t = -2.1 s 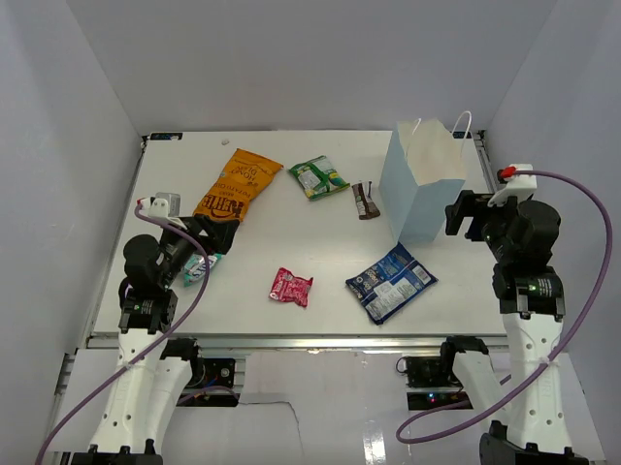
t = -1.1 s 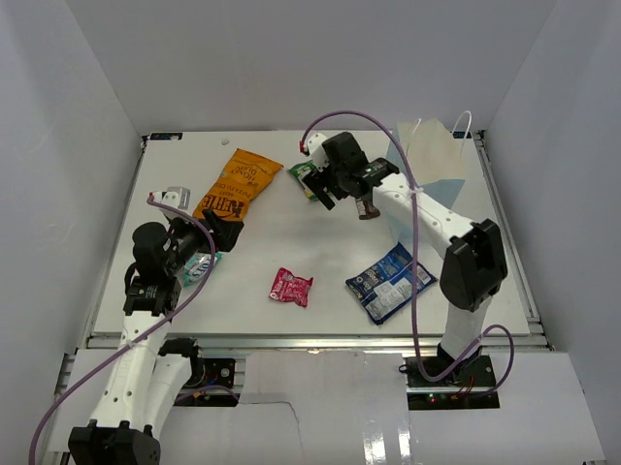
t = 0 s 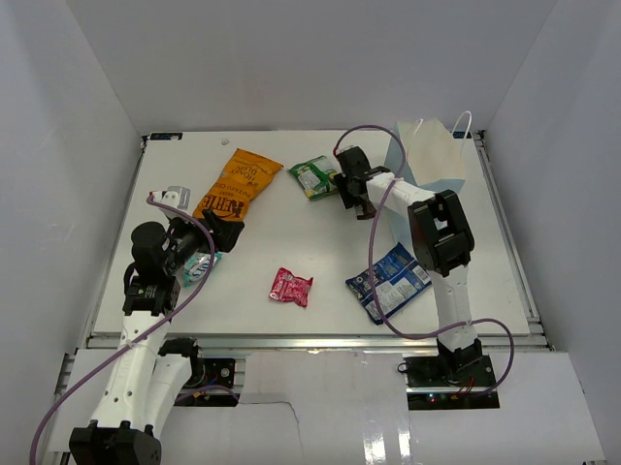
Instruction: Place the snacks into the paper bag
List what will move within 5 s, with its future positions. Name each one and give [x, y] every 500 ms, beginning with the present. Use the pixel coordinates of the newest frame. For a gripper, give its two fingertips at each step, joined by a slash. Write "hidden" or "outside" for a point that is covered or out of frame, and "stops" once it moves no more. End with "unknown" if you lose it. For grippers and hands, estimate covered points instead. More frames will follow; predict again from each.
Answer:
brown snack bar: [365, 201] [359, 198] [363, 162] [432, 127] hidden hidden hidden hidden hidden hidden hidden
small red snack packet: [291, 288] [291, 288] [291, 288] [291, 288] [291, 288] [291, 288] [291, 288] [295, 286] [300, 285] stops
robot's left gripper: [216, 219]/[242, 222] [216, 219]/[242, 222] [216, 220]/[242, 223] [217, 220]/[243, 223] [228, 222]/[250, 224] [248, 251]/[270, 244] [267, 292]/[295, 287] [273, 294]/[294, 285] [279, 293]/[302, 281] [289, 292]/[313, 279] [297, 288]/[308, 283]
robot's right gripper: [352, 203]/[366, 197] [356, 206]/[359, 204] [361, 158]/[364, 155] [431, 128]/[435, 126] [416, 151]/[440, 142] [397, 232]/[419, 208] [390, 259]/[407, 234] stops

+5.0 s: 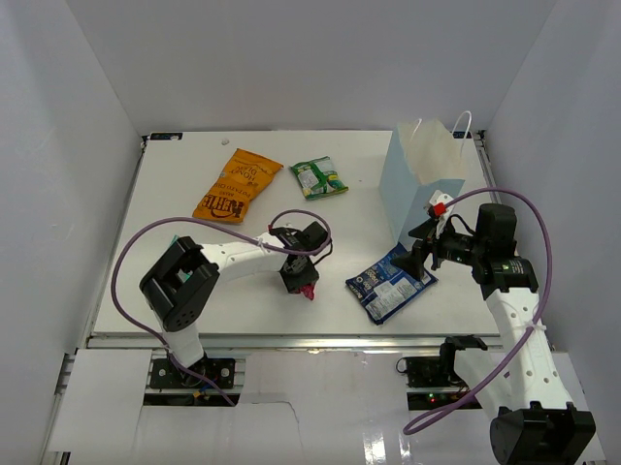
small red snack packet: [303, 284] [318, 271] [344, 256] [357, 251] [366, 239] [411, 176] hidden hidden hidden hidden hidden
teal Fox's candy bag: [187, 260] [187, 260] [187, 260] [187, 260] [187, 260] [187, 260] [187, 260] [187, 260] [187, 260] [188, 261] [205, 250]
robot's left gripper: [297, 288]/[308, 283] [314, 277]/[320, 277] [348, 259]/[352, 261] [354, 257]/[358, 259] [346, 253]/[362, 266] [304, 250]/[328, 266] [275, 252]/[303, 262] [243, 252]/[272, 243] [190, 273]/[213, 250] [171, 277]/[189, 256] [185, 260]/[185, 259]
robot's right gripper: [390, 259]/[407, 233] [385, 265]/[396, 239] [354, 251]/[367, 241] [352, 241]/[357, 238] [361, 239]/[362, 238] [419, 148]/[420, 147] [444, 125]/[449, 124] [427, 153]/[452, 143] [392, 244]/[406, 228] [389, 249]/[403, 230] [389, 251]/[401, 231]

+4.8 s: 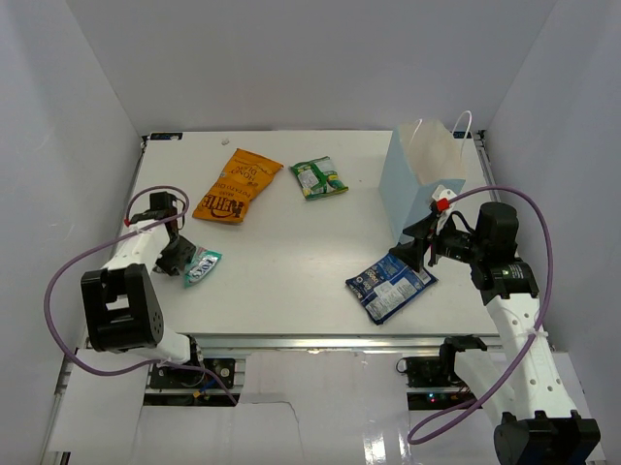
teal Fox's candy bag: [189, 262] [221, 238] [283, 239] [310, 245] [322, 248] [360, 201] [425, 129] [434, 137] hidden hidden hidden
robot's left gripper: [176, 273]/[187, 261] [196, 245]/[196, 245] [273, 237]/[273, 237] [305, 244]/[305, 244] [312, 245]/[312, 246] [293, 230]/[306, 245] [266, 238]/[288, 252] [262, 236]/[286, 250] stops
robot's right gripper: [389, 249]/[402, 231] [386, 261]/[395, 239] [369, 254]/[374, 231] [331, 240]/[344, 226] [326, 236]/[329, 232] [353, 207]/[356, 201] [440, 116]/[450, 112] [449, 118]/[458, 116] [441, 133]/[466, 124] [408, 274]/[412, 235] [402, 315]/[391, 283]

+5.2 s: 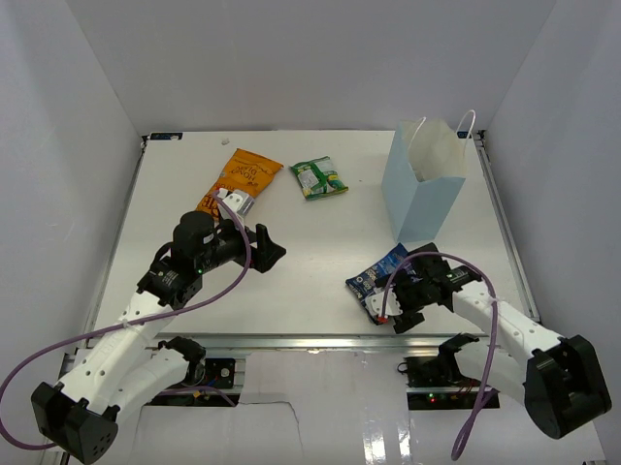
dark blue chip bag: [391, 283] [390, 280] [377, 251] [408, 168] [440, 110] [428, 131] [417, 155] [414, 161] stops
robot's left gripper: [260, 236]/[285, 249] [260, 236]/[285, 249] [260, 235]/[284, 249] [259, 236]/[284, 249] [259, 236]/[284, 249] [260, 236]/[284, 250] [268, 239]/[293, 247] [280, 216]/[302, 203] [296, 197]/[314, 183] [298, 183]/[312, 173] [309, 178]/[309, 178]
robot's right gripper: [395, 317]/[382, 288] [384, 303]/[382, 297] [366, 263]/[366, 262] [415, 140]/[416, 140] [441, 88]/[442, 88] [430, 119]/[431, 119] [425, 128]/[446, 119] [406, 225]/[424, 204] [400, 247]/[416, 225] stops

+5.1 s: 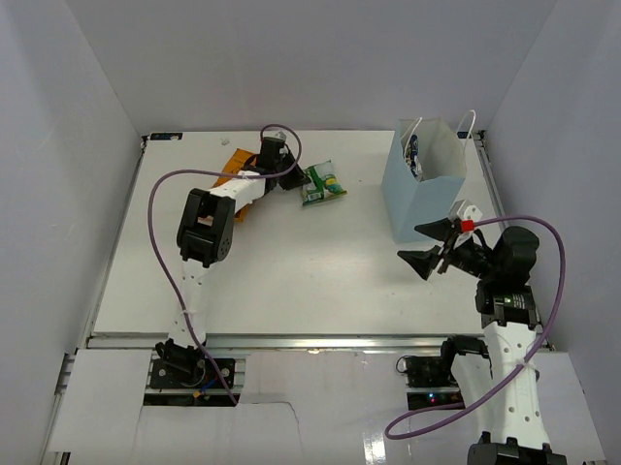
green candy bag: [320, 183] [309, 203] [321, 243] [318, 260] [322, 268] [333, 266] [355, 237] [413, 136] [455, 99] [464, 95] [466, 95]
robot's left gripper: [309, 181]/[309, 181] [305, 194]/[305, 194] [313, 237]/[313, 237] [307, 258]/[307, 258] [313, 262]/[313, 262] [326, 261]/[327, 261] [314, 226]/[327, 246] [273, 237]/[298, 256] [261, 231]/[288, 249] [258, 232]/[286, 248] [254, 231]/[283, 246]
robot's right gripper: [398, 250]/[414, 227] [394, 253]/[405, 230] [369, 259]/[375, 227] [346, 249]/[352, 228] [341, 259]/[343, 238] [337, 259]/[337, 253] [359, 240]/[360, 238] [425, 131]/[427, 129] [461, 96]/[464, 95] [468, 91]/[470, 90] [469, 91]/[472, 90]

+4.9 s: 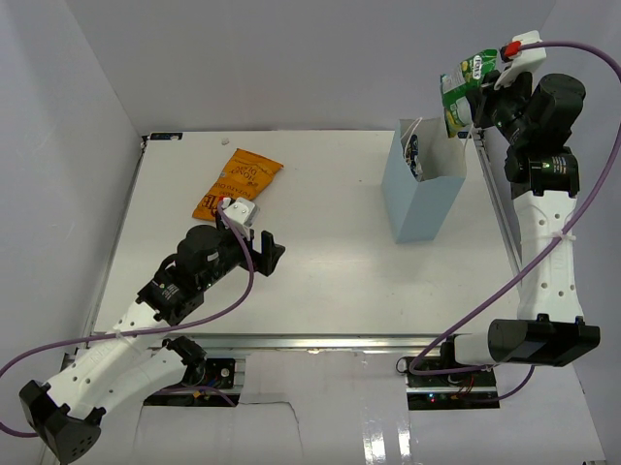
dark blue chip bag: [414, 161] [414, 161] [404, 161] stops
orange Kettle chip bag: [238, 186] [238, 186] [238, 186] [238, 186] [238, 186] [238, 186] [248, 190] [292, 226] [304, 256] [306, 270] [307, 271]
robot's left gripper: [255, 231]/[284, 246] [254, 230]/[283, 246] [253, 230]/[282, 245] [232, 222]/[263, 227] [242, 176]/[267, 185] [239, 188]/[256, 197] [248, 190]/[250, 191] [283, 214]/[286, 215] [290, 252]/[291, 254] [293, 264]/[294, 266] [293, 256]/[296, 264]
robot's right gripper: [469, 91]/[472, 90] [463, 100]/[466, 99] [429, 144]/[459, 134] [395, 240]/[414, 212] [388, 264]/[399, 235] [384, 265]/[395, 236] [383, 269]/[391, 238] [376, 264]/[382, 229] [361, 259]/[359, 218] [334, 264]/[328, 229] [331, 255]/[331, 254]

